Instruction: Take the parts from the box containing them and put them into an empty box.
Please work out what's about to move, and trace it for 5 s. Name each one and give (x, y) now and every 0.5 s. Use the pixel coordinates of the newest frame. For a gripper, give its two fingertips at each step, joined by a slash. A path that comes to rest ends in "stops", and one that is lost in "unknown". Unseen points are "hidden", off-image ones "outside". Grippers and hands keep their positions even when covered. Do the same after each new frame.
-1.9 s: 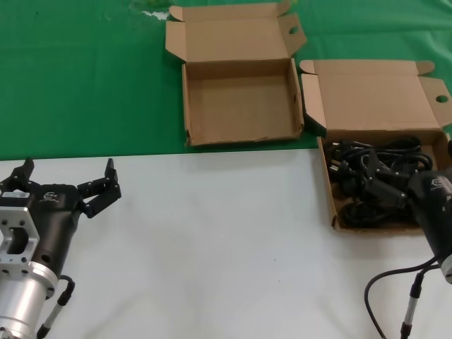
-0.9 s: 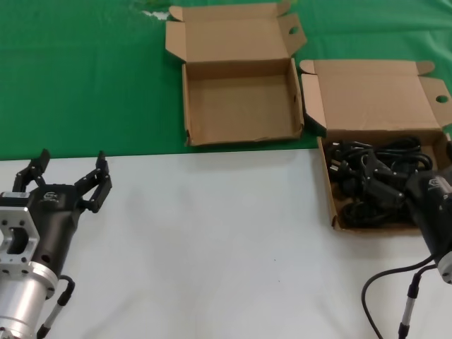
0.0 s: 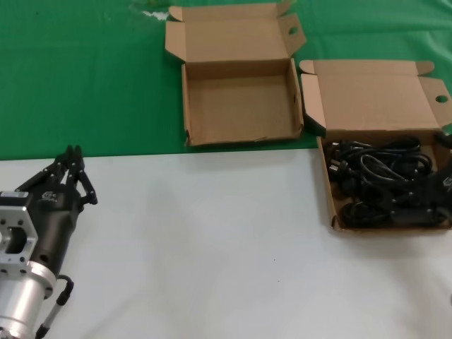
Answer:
black bundled power cord: (389, 175) (389, 175) (389, 175) (389, 175) (390, 174) (391, 170) (400, 157) (375, 134) (325, 107) (275, 80) (248, 83)
robot's right gripper: (366, 183)/(418, 132) (399, 204)/(419, 135) (400, 205)/(411, 138) (393, 196)/(403, 136) (389, 191)/(395, 153) (388, 182)/(391, 164) (397, 166)/(398, 157) (393, 125)/(395, 116) (338, 96)/(341, 87) (270, 90)/(271, 81) (233, 88)/(234, 80)

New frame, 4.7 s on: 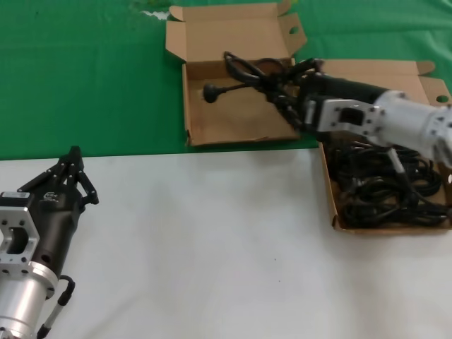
black bundled power cord: (254, 81) (244, 85) (238, 91) (245, 99) (248, 102) stops
robot's left gripper: (59, 153)/(64, 153) (59, 153)/(64, 153) (59, 153)/(64, 153) (59, 153)/(64, 153) (59, 153)/(64, 153) (59, 153)/(64, 153) (59, 153)/(64, 153) (54, 154)/(69, 154) (40, 156)/(81, 157) (26, 160)/(91, 161) (18, 164)/(96, 165)
robot's right gripper: (249, 90)/(250, 81) (229, 89)/(230, 81) (227, 98)/(228, 90) (233, 106)/(234, 91) (238, 99)/(242, 69) (255, 89)/(266, 34) (269, 88)/(285, 21) (276, 101)/(304, 38) (288, 116)/(332, 62) (305, 129)/(362, 87) (328, 141)/(395, 114)

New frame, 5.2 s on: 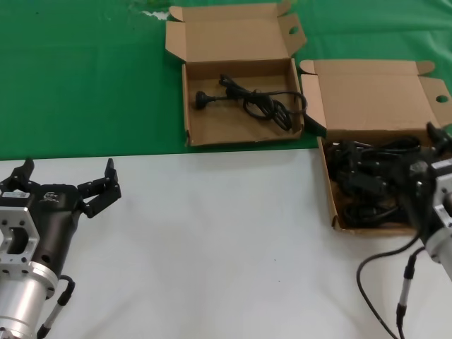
robot's right gripper: (339, 146)/(409, 124) (357, 152)/(431, 141) stops

